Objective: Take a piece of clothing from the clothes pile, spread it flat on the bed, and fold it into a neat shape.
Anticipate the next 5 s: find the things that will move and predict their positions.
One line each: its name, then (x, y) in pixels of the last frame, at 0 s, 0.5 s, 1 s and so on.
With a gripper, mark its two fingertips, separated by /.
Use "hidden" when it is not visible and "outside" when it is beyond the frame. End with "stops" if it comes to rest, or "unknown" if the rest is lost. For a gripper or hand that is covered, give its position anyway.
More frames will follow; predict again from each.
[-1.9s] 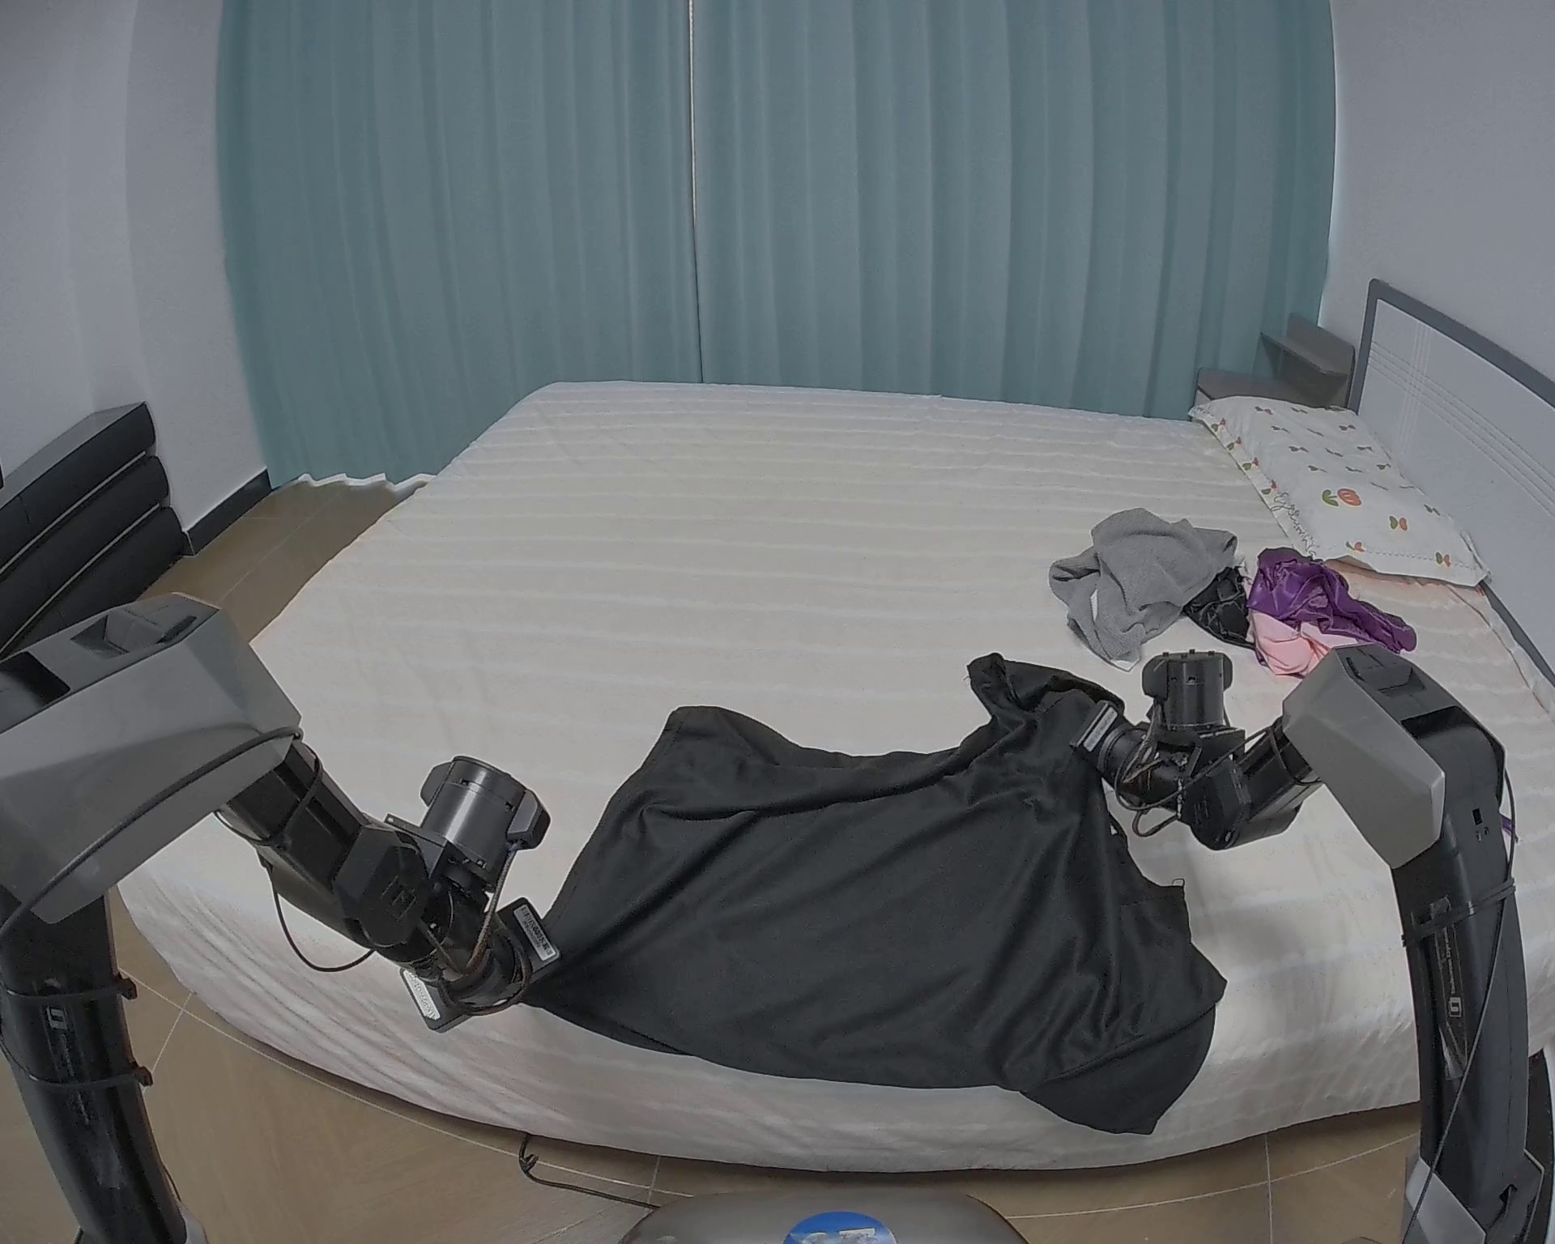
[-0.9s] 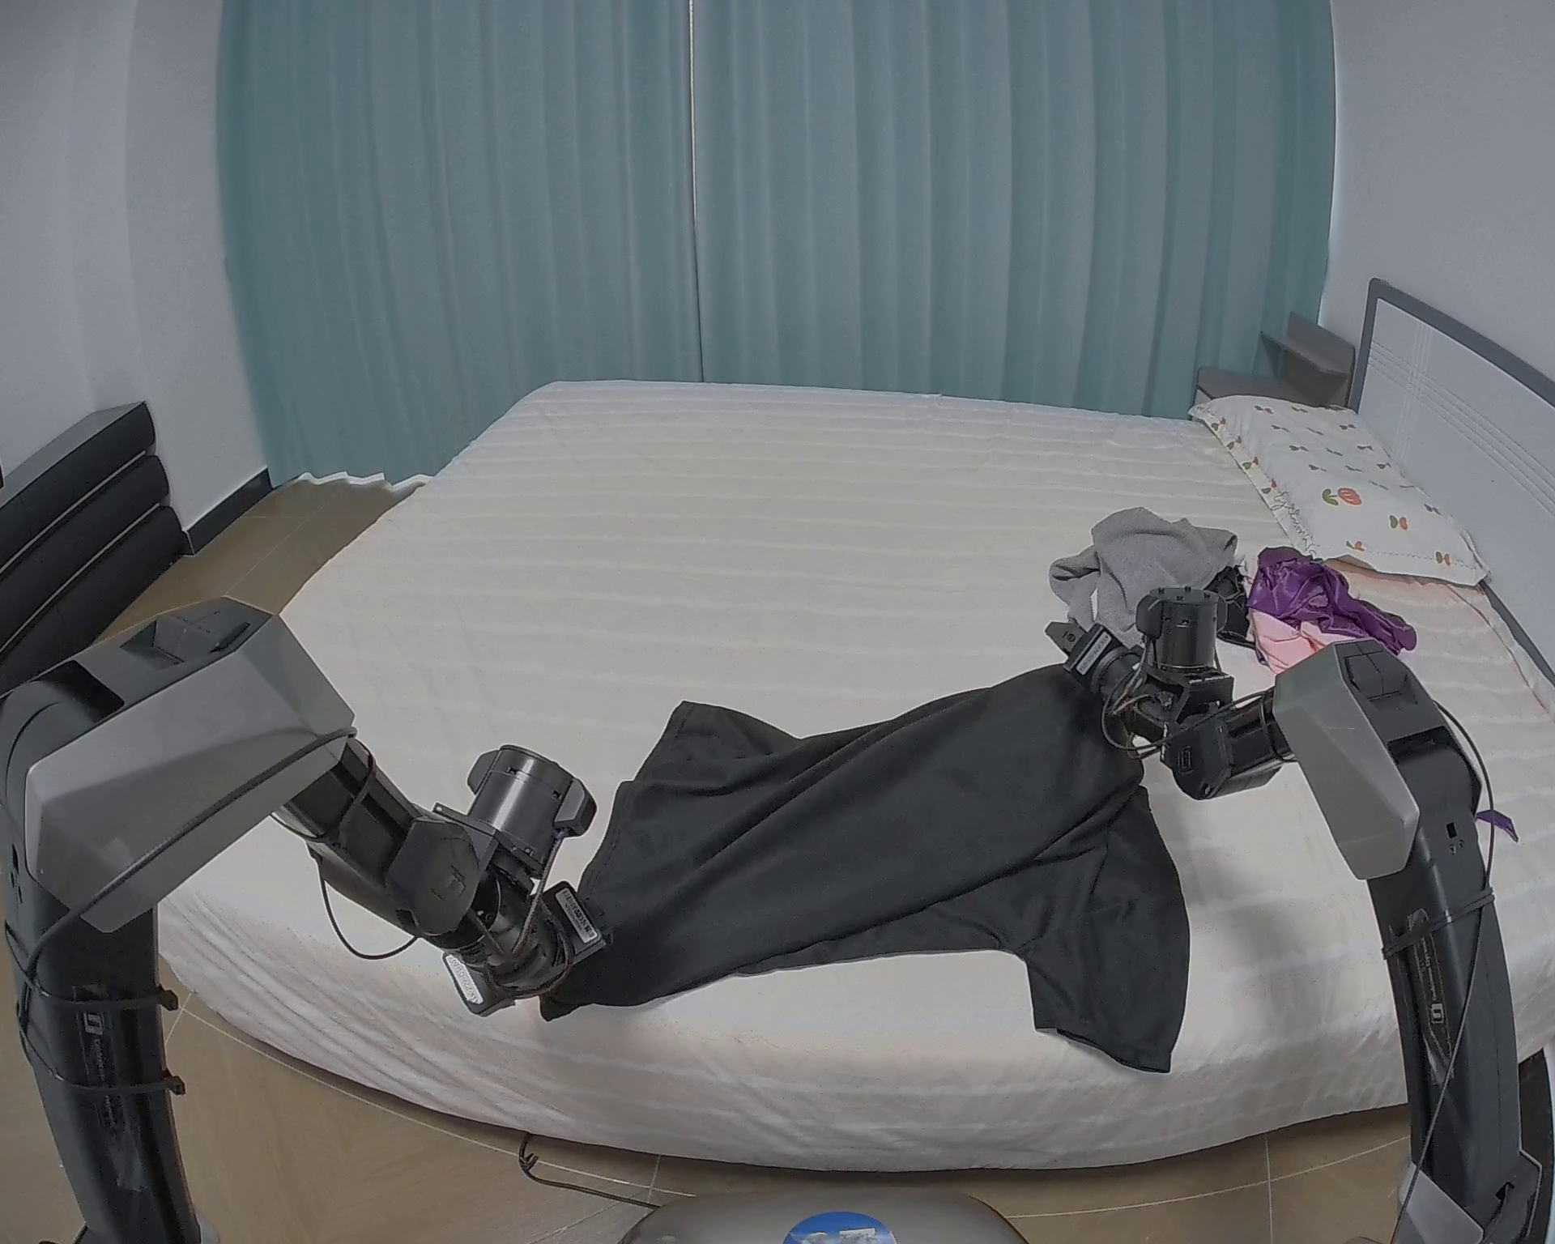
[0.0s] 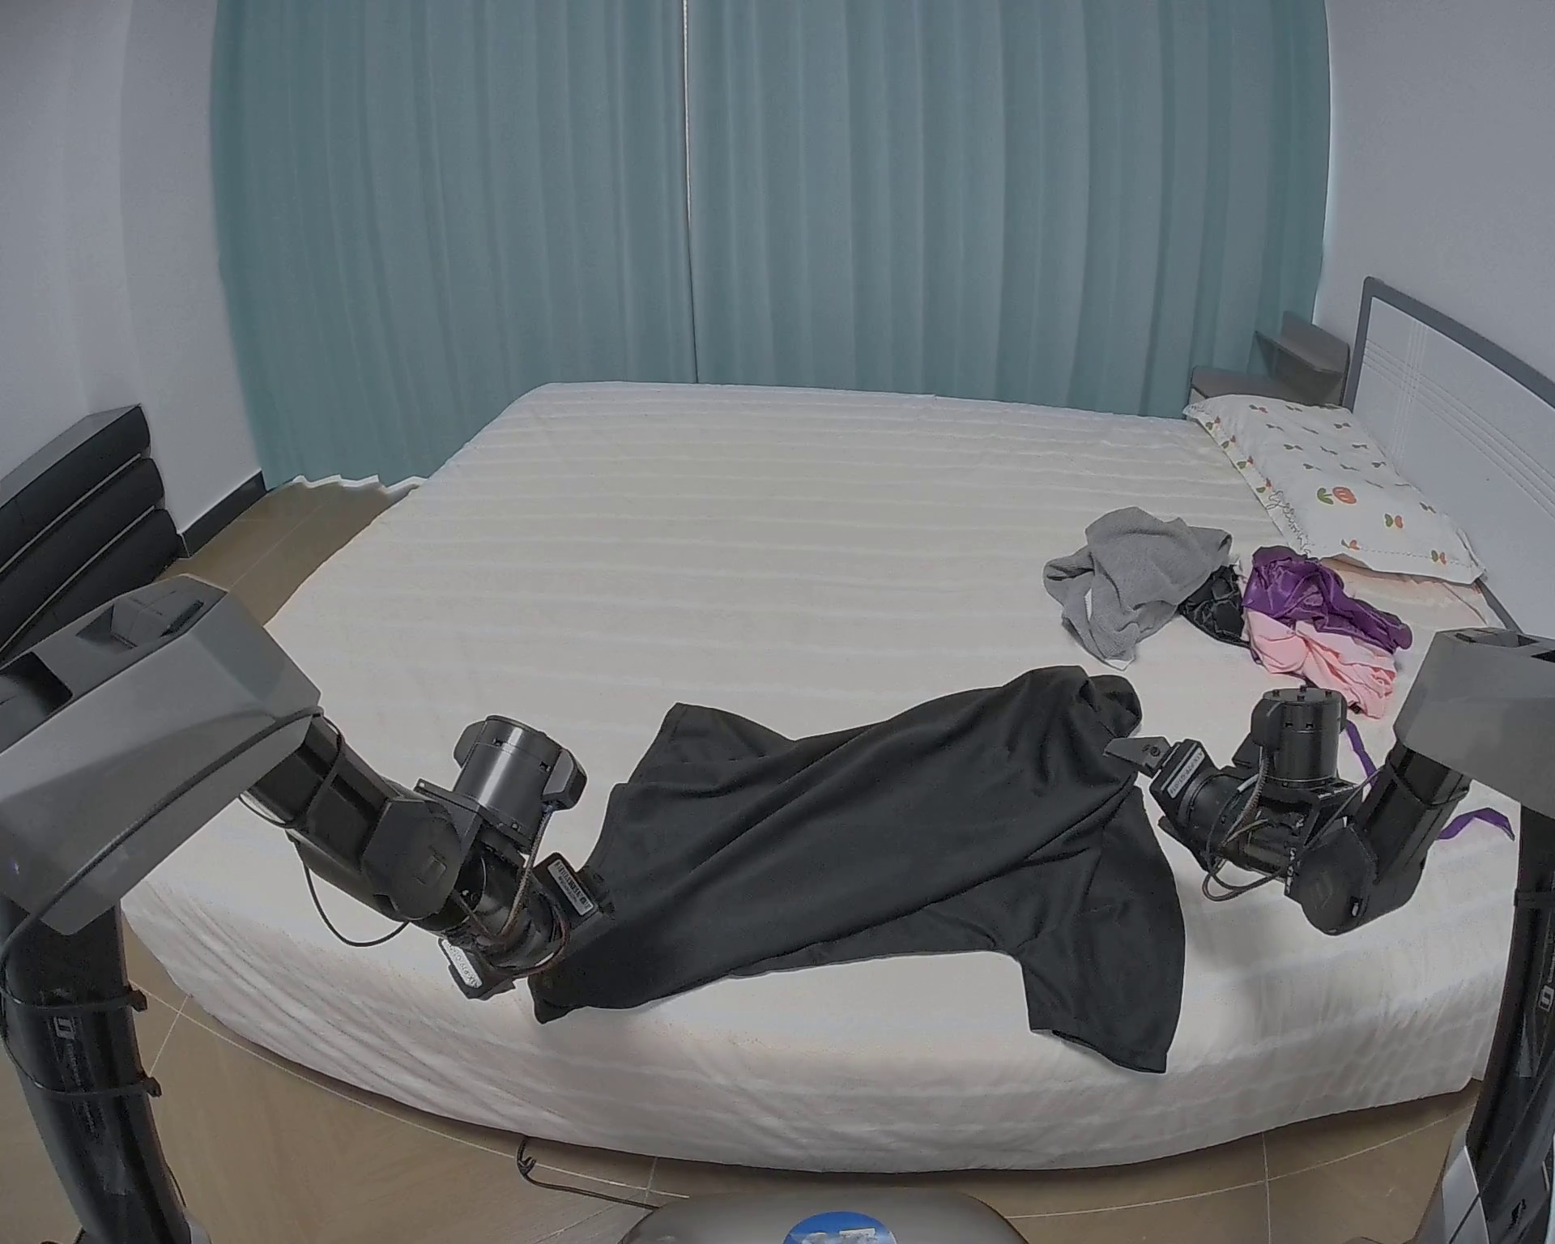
black T-shirt: (909, 858) (883, 865) (867, 885) (867, 912) (867, 916) (869, 944) (870, 965) (870, 965) (870, 965) (868, 963) (855, 954)
robot's left gripper: (509, 981)/(603, 913) (513, 980)/(609, 910) (514, 969)/(610, 897) (525, 942)/(618, 867) (524, 941)/(615, 863) (524, 945)/(616, 868) (543, 915)/(630, 835) (586, 821)/(667, 748) (581, 820)/(655, 754) (620, 804)/(630, 795) (582, 756)/(586, 752)
robot's right gripper: (1113, 752)/(1163, 822) (1126, 764)/(1174, 836) (1106, 779)/(1156, 851) (1097, 799)/(1149, 869) (1097, 811)/(1149, 880) (1097, 818)/(1150, 886) (1094, 827)/(1147, 895) (1092, 840)/(1146, 907) (1089, 843)/(1143, 910) (1077, 839)/(1132, 905) (1058, 800)/(1118, 862)

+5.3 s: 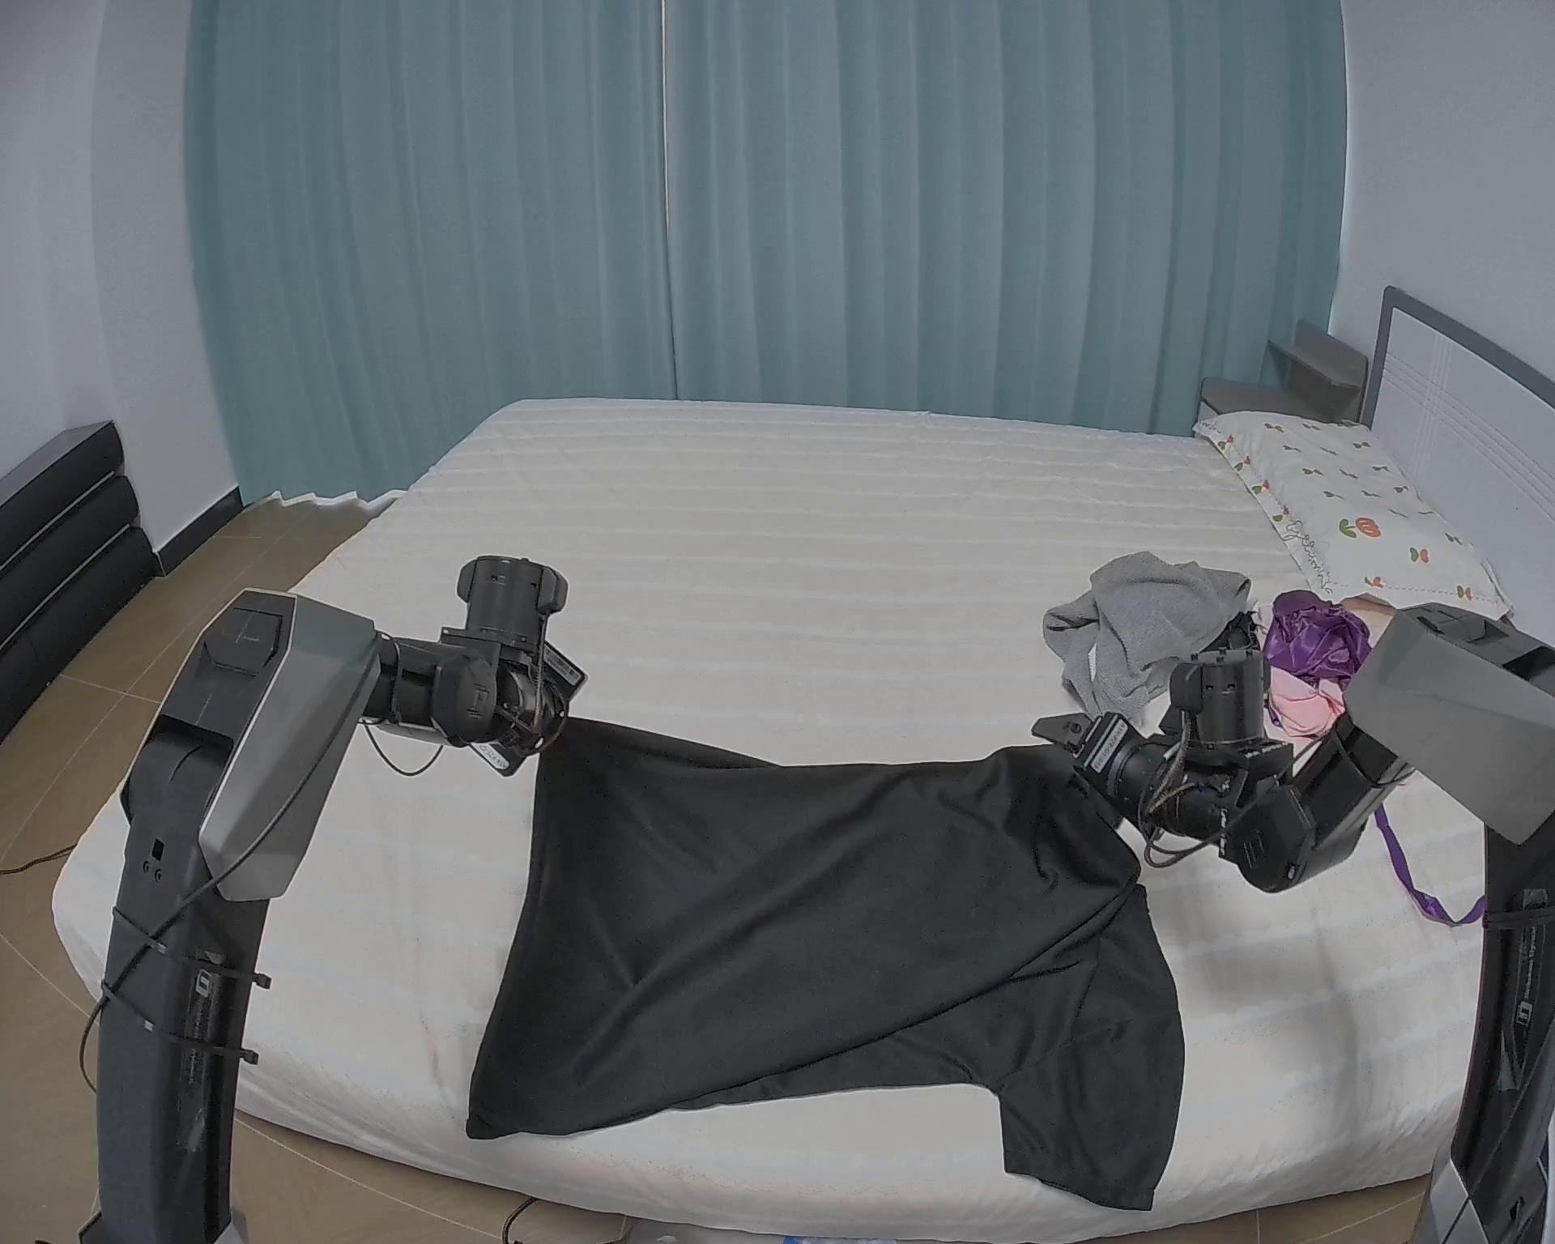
black T-shirt: (836, 943) (814, 928) (816, 931) (819, 931) (826, 877) (837, 903) (843, 918) (843, 918) (844, 909) (844, 884) (845, 860)
robot's left gripper: (546, 717)/(549, 712) (512, 676)/(515, 672) (517, 685)/(520, 680) (518, 696)/(521, 691) (503, 655)/(506, 651) (519, 659)/(521, 655) (506, 734)/(548, 651) (502, 782)/(545, 694) (484, 895)/(535, 799) (474, 971)/(532, 871) (478, 998)/(546, 906)
robot's right gripper: (1039, 732)/(1104, 794) (1020, 722)/(1090, 776) (1051, 737)/(1119, 789) (1075, 745)/(1079, 749) (1121, 605)/(1124, 609) (1108, 646)/(1112, 650) (1078, 682)/(1133, 740) (1113, 744)/(1162, 813) (1150, 844)/(1199, 915) (1150, 912)/(1202, 977) (1148, 920)/(1200, 985)

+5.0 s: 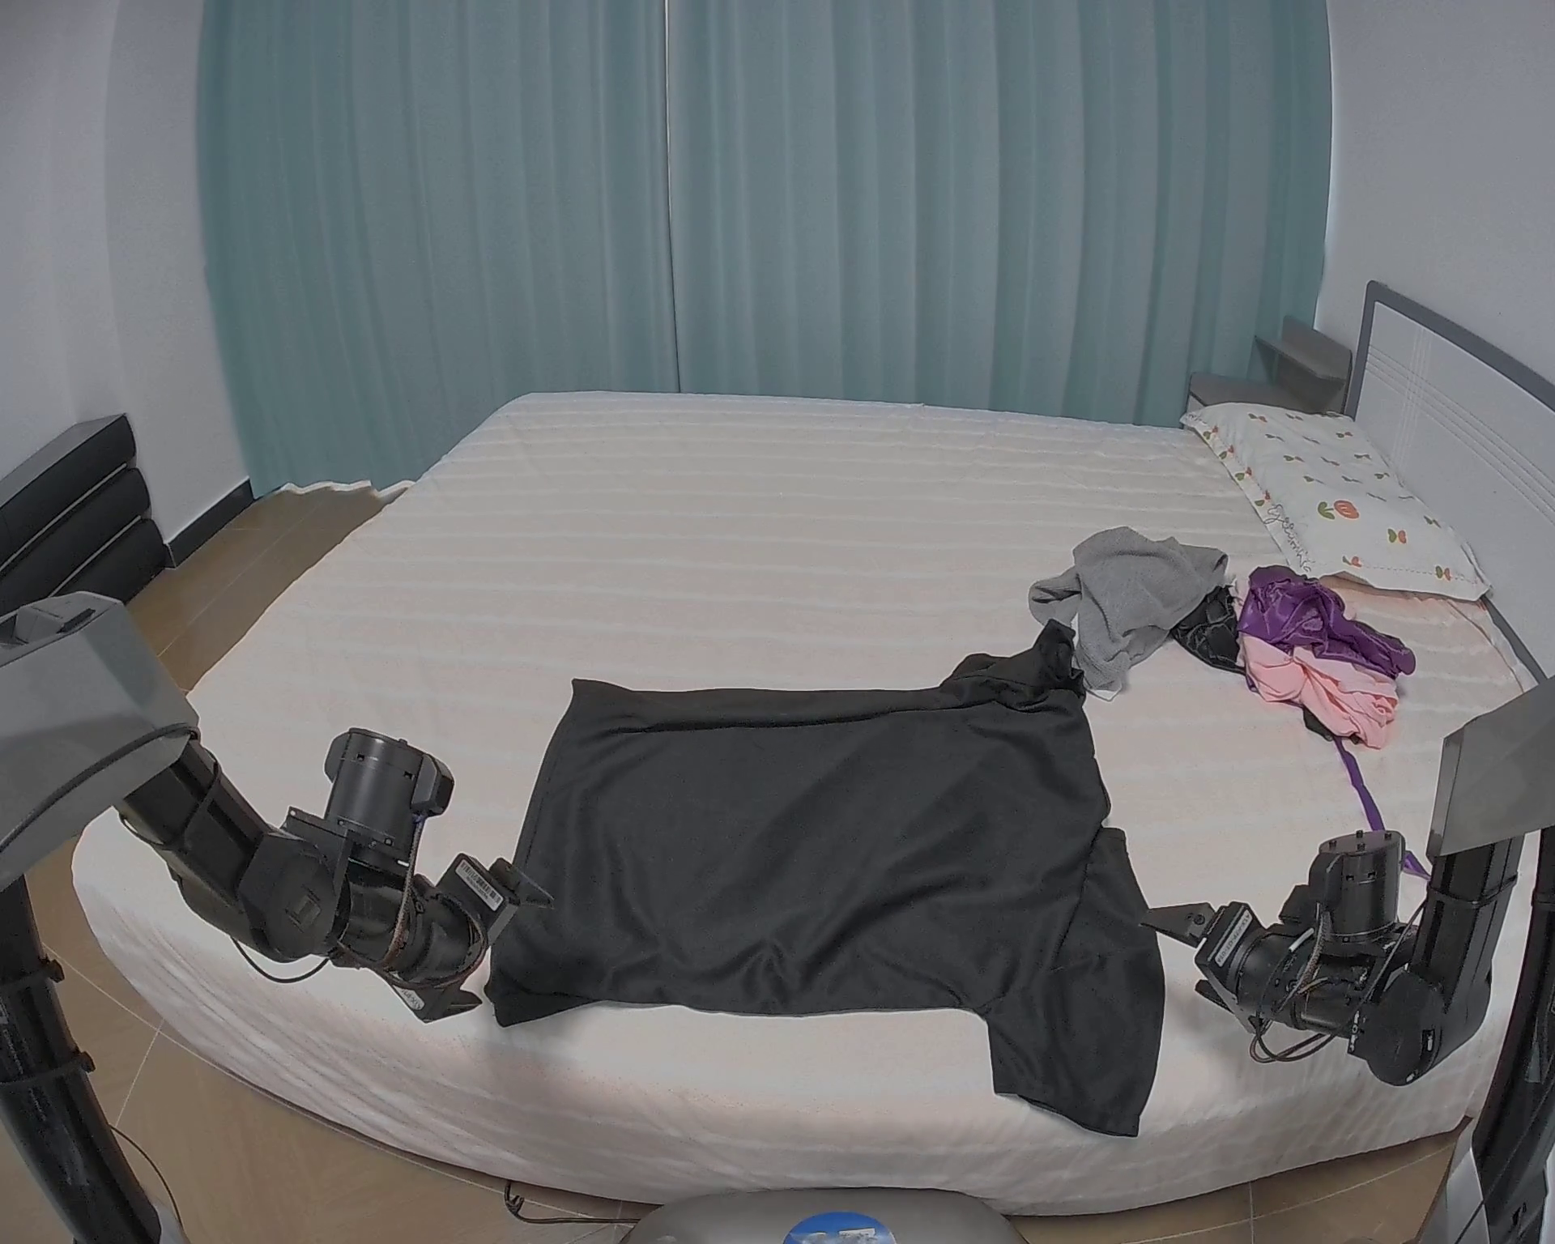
robot's left gripper: (478, 998)/(546, 906) (473, 1008)/(548, 923) (476, 1007)/(558, 935) (486, 1006)/(558, 953) (495, 978)/(501, 974) (494, 973)/(500, 969) (491, 973)/(496, 969) (463, 995)/(469, 991) (438, 1028)/(444, 1025) stops
robot's right gripper: (1148, 920)/(1200, 985) (1141, 927)/(1194, 989) (1132, 943)/(1186, 1004) (1122, 956)/(1178, 1015) (1103, 972)/(1166, 1021) (1100, 977)/(1145, 1006) (1155, 1024)/(1159, 1027) (1166, 1064)/(1169, 1066) (1145, 1090)/(1154, 1093) (1118, 1002)/(1189, 1031) (1129, 911)/(1191, 949)

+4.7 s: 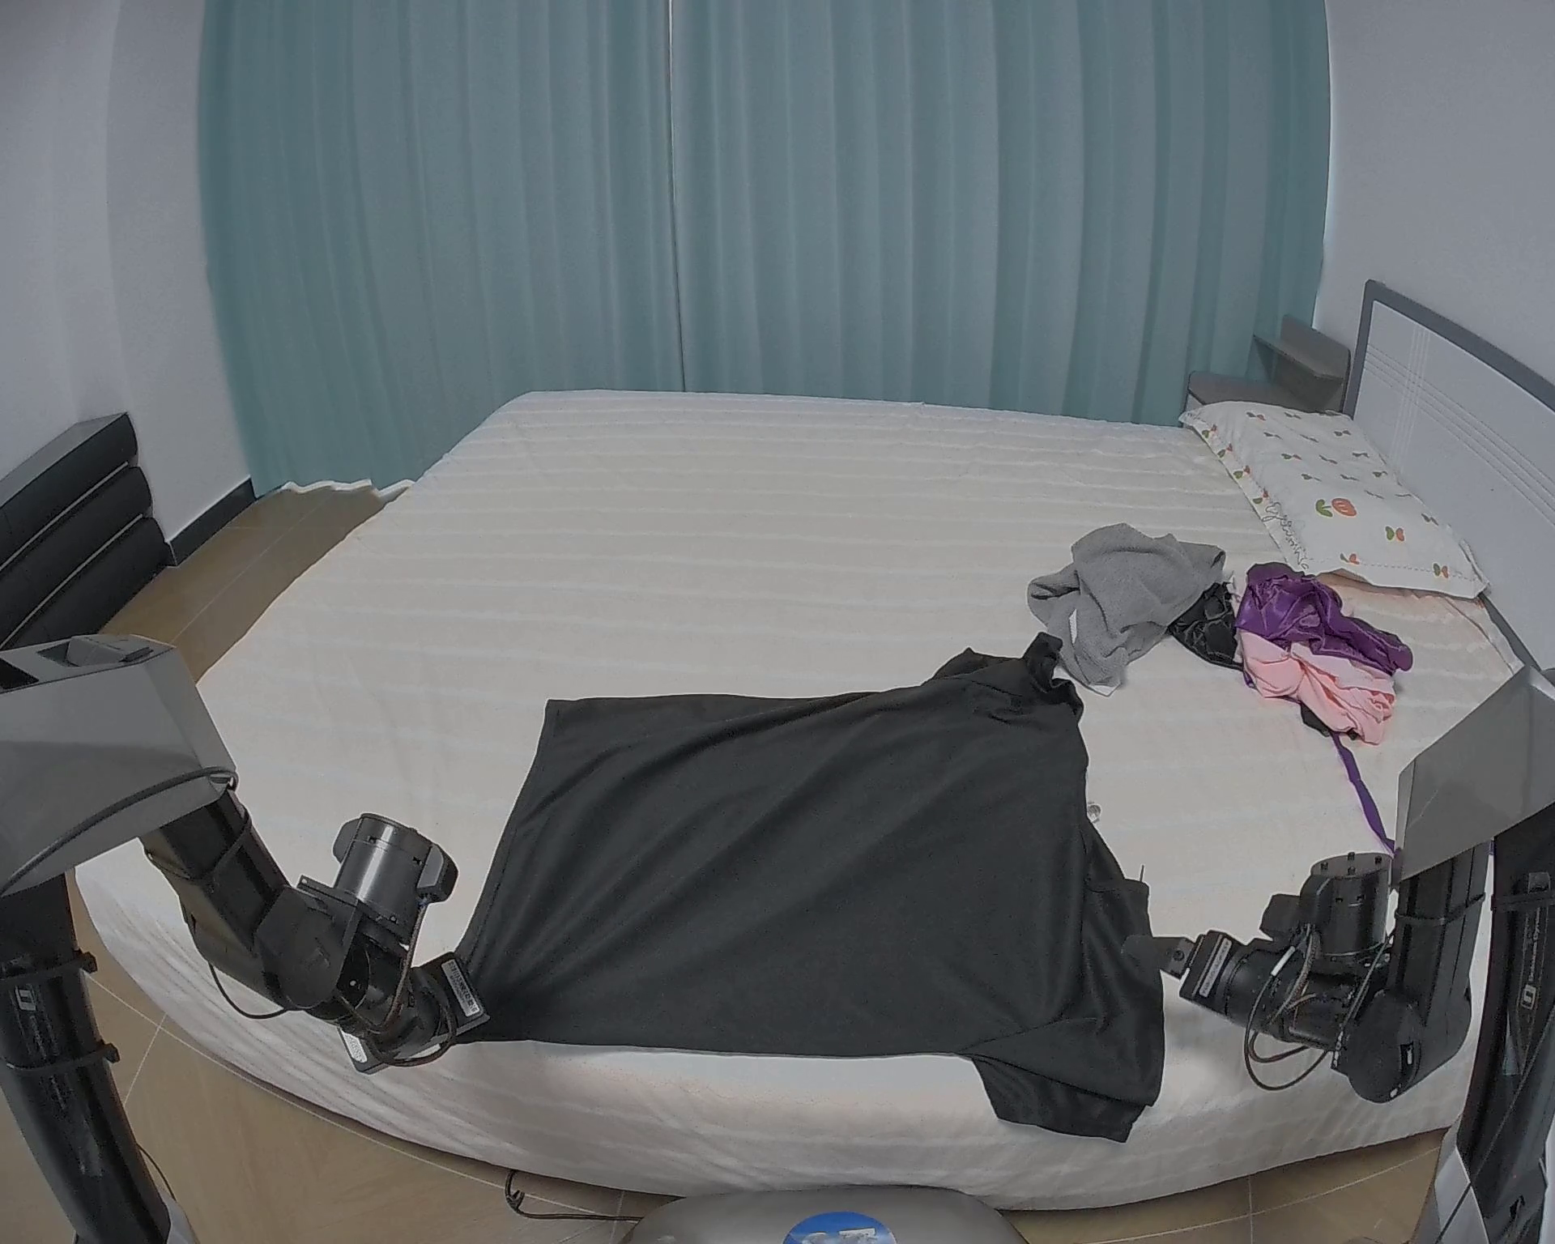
black T-shirt: (829, 884) (831, 887) (834, 890) (834, 893) (831, 894) (835, 893) (847, 895) (863, 904) (880, 908) (897, 912) (905, 925)
robot's left gripper: (443, 1034)/(449, 1032) (446, 1037)/(452, 1034) (444, 1048)/(450, 1045) (418, 1063)/(476, 1040) (409, 1013)/(502, 959) (408, 994)/(495, 931) (409, 991)/(495, 927) (420, 985)/(503, 917) (421, 982)/(501, 911) (421, 978)/(498, 901) (426, 970)/(502, 892)
robot's right gripper: (1130, 948)/(1195, 984) (1129, 925)/(1171, 950) (1181, 985)/(1185, 987) (1174, 1003)/(1198, 1015) (1160, 944)/(1219, 989) (1160, 940)/(1218, 985) (1160, 940)/(1218, 985) (1160, 935)/(1216, 983) (1160, 935)/(1216, 983) (1165, 927)/(1220, 976) (1171, 917)/(1225, 968)

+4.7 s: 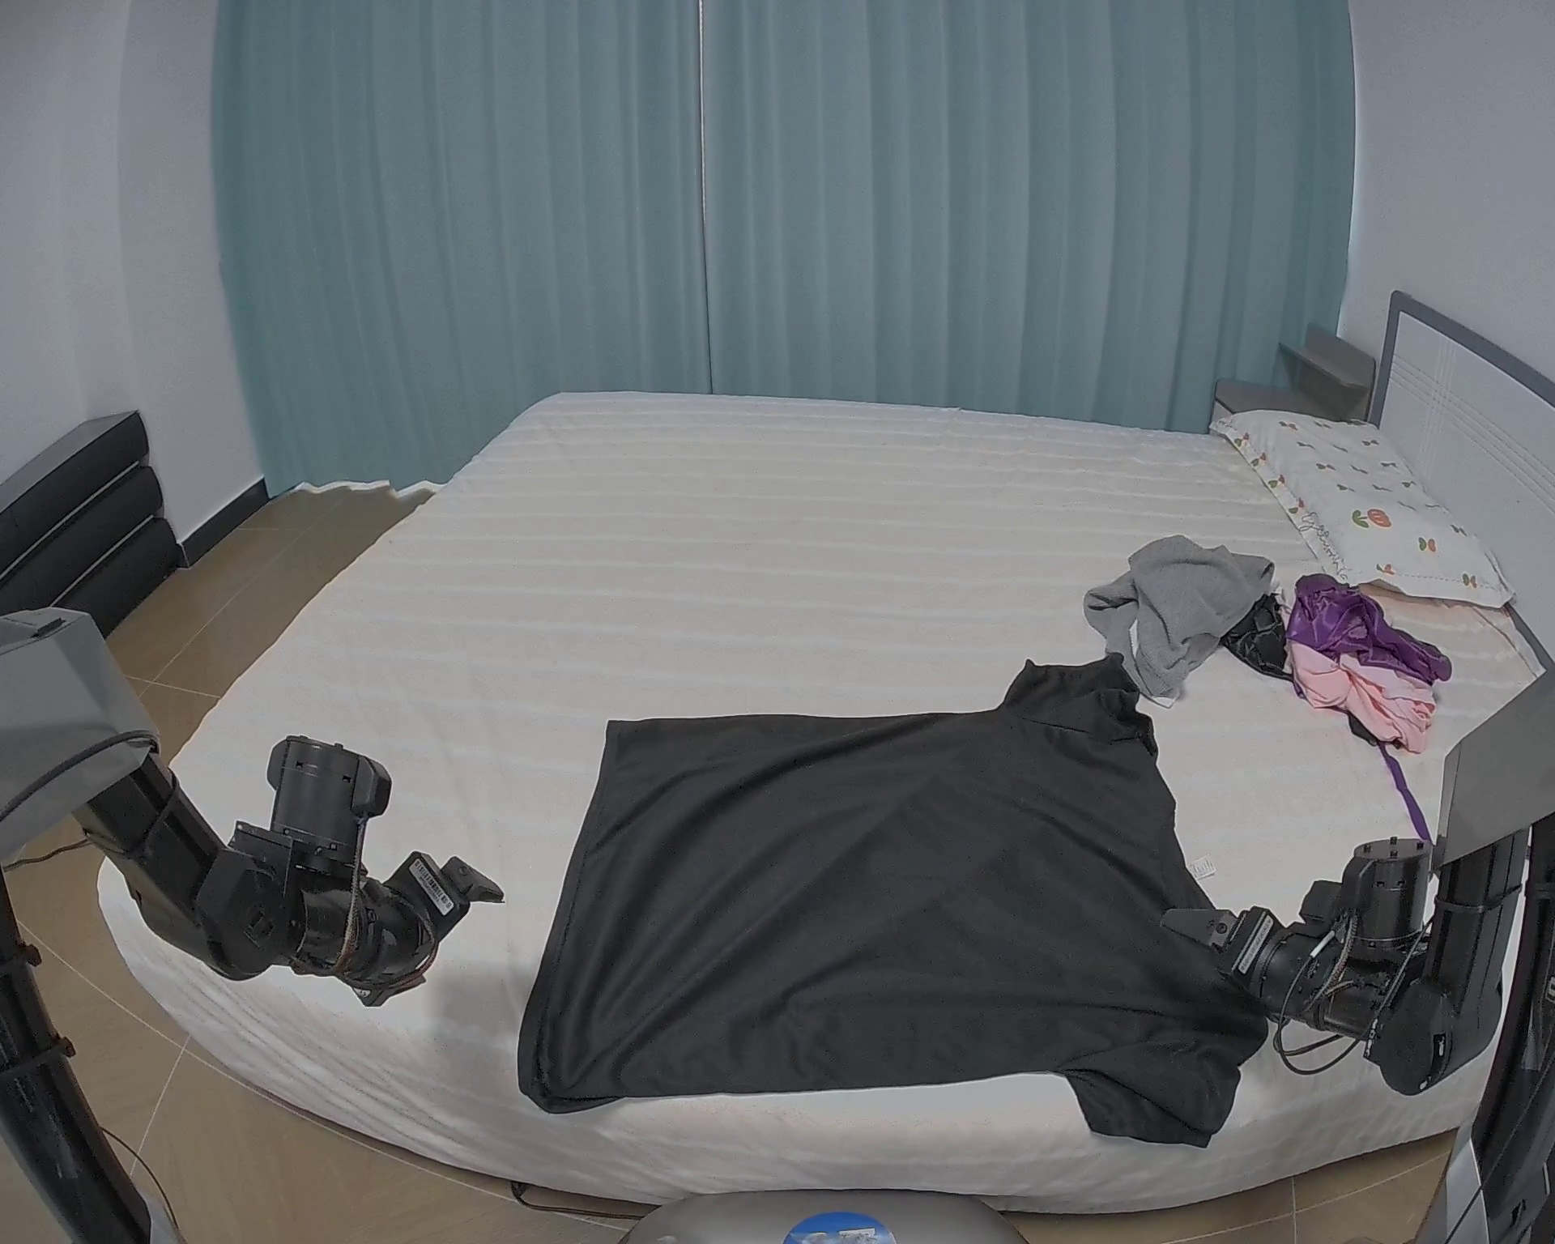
black T-shirt: (904, 914) (906, 932) (908, 951) (909, 955) (909, 955) (909, 955) (905, 953) (897, 949) (888, 942) (874, 930) (868, 928)
robot's left gripper: (423, 976)/(498, 898) (431, 960)/(506, 882) (480, 845)/(551, 764) (552, 749)/(615, 674) (583, 777)/(646, 710) (581, 779)/(645, 716) (603, 762)/(614, 752) (575, 731)/(579, 728) (548, 696)/(552, 693) (513, 657)/(518, 654) (500, 658)/(504, 655)
robot's right gripper: (1168, 920)/(1223, 971) (1179, 905)/(1232, 957) (1205, 871)/(1253, 929) (1224, 852)/(1263, 916) (1215, 862)/(1254, 926) (1200, 870)/(1240, 934) (1198, 869)/(1238, 933) (1181, 812)/(1220, 875) (1119, 718)/(1168, 782) (1084, 714)/(1144, 767) (1066, 728)/(1127, 771)

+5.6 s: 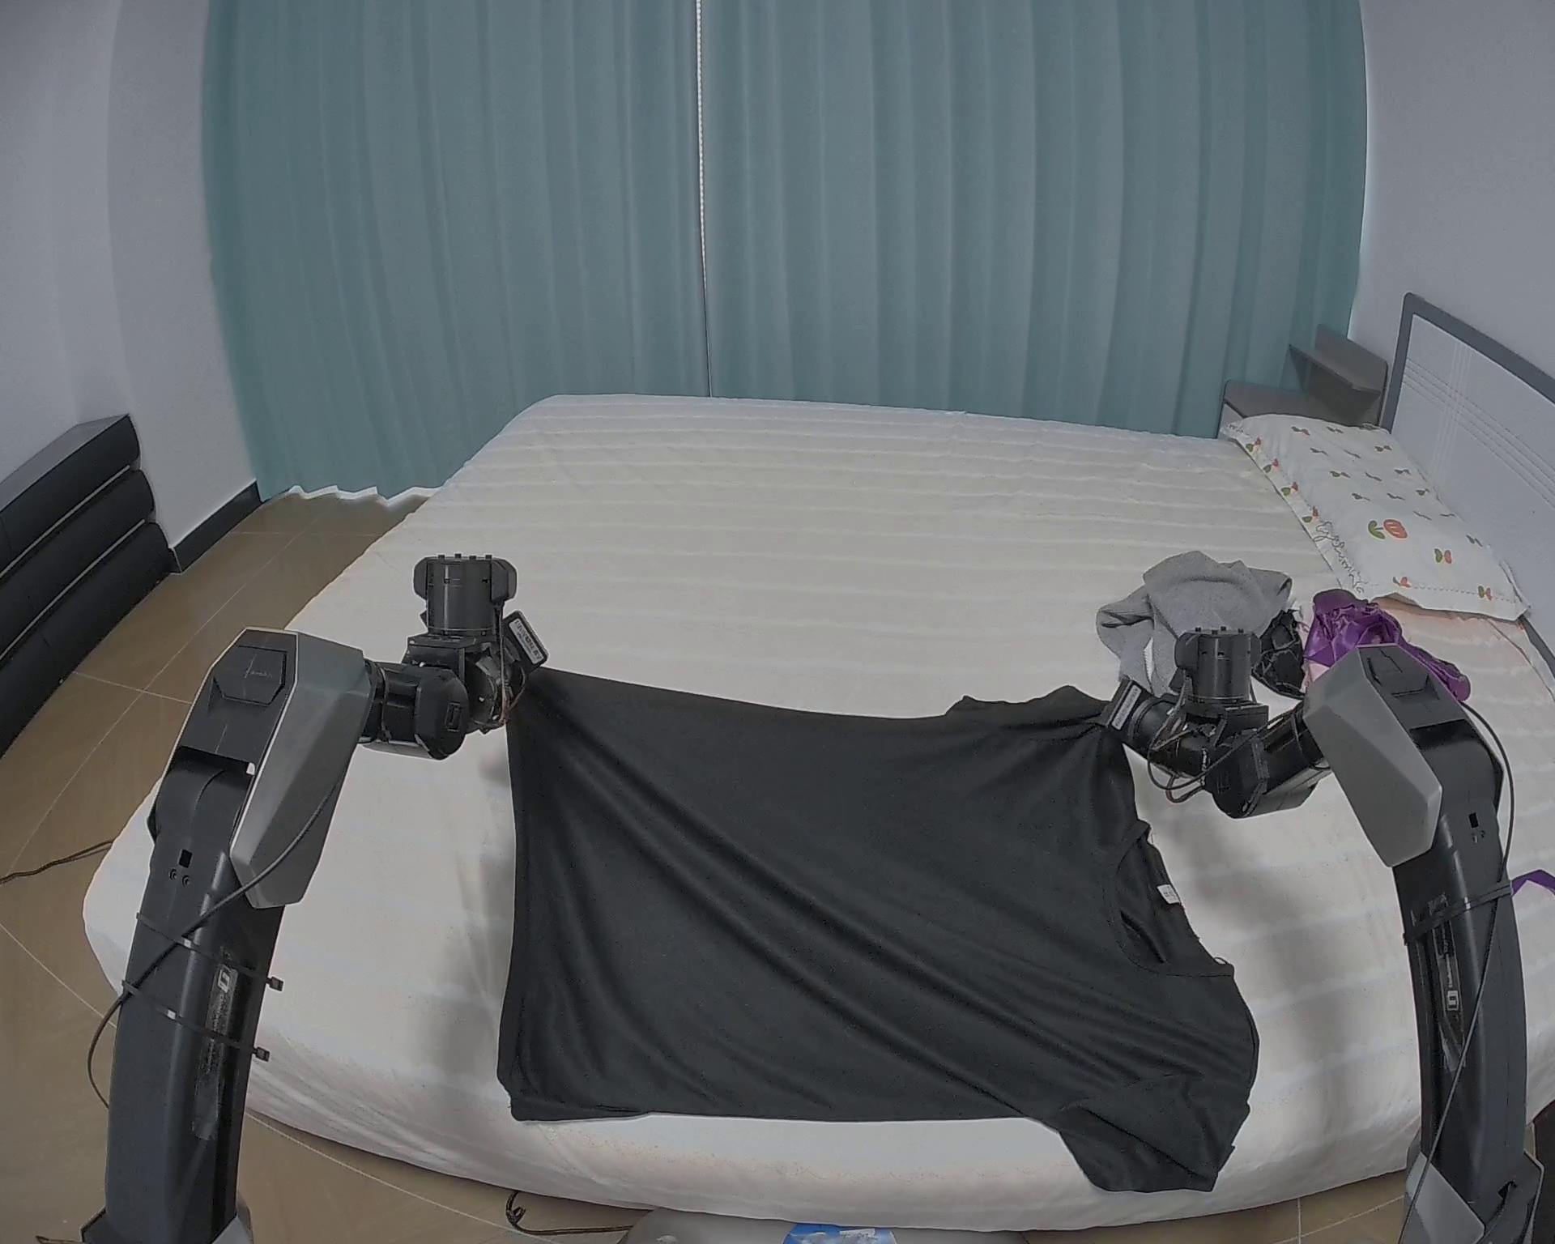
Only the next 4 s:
black T-shirt: (867, 918) (899, 931) (899, 934) (899, 935) (899, 935) (899, 935) (893, 930) (884, 921) (875, 911)
robot's left gripper: (492, 657)/(497, 655) (475, 637)/(479, 634) (504, 664)/(508, 661) (515, 719)/(591, 669) (571, 756)/(638, 695) (589, 770)/(656, 712) (617, 756)/(630, 746) (561, 712)/(565, 709) (538, 677)/(542, 673)
robot's right gripper: (1111, 717)/(1114, 720) (1149, 661)/(1153, 665) (1140, 686)/(1146, 691) (1120, 682)/(1175, 737) (1166, 704)/(1215, 767) (1205, 730)/(1247, 798) (1191, 728)/(1234, 795) (1186, 722)/(1230, 789) (1186, 714)/(1229, 780)

